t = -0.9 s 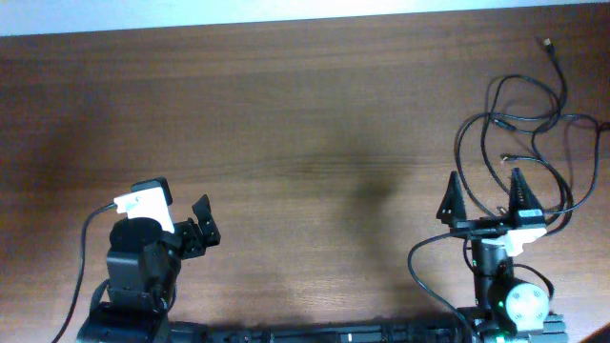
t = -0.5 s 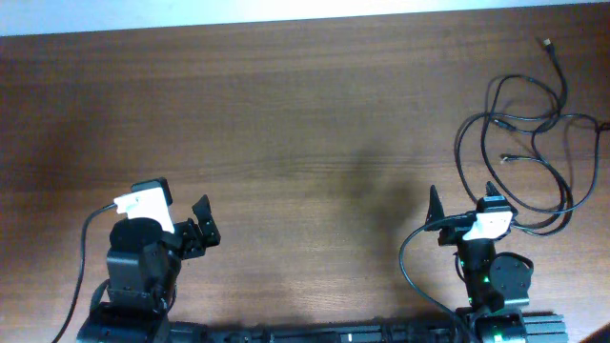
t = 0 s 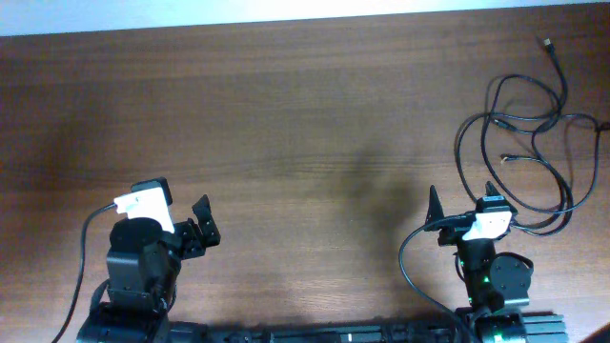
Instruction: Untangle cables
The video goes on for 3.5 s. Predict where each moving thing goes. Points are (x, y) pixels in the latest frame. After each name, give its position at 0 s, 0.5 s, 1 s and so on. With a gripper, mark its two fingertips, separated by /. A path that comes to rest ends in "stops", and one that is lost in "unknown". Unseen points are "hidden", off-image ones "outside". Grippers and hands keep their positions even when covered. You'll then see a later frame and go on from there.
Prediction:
robot's left gripper: (151, 210)/(205, 198) (151, 210)/(205, 198) (150, 210)/(204, 198) (148, 199)/(197, 188) (168, 200)/(219, 200) stops

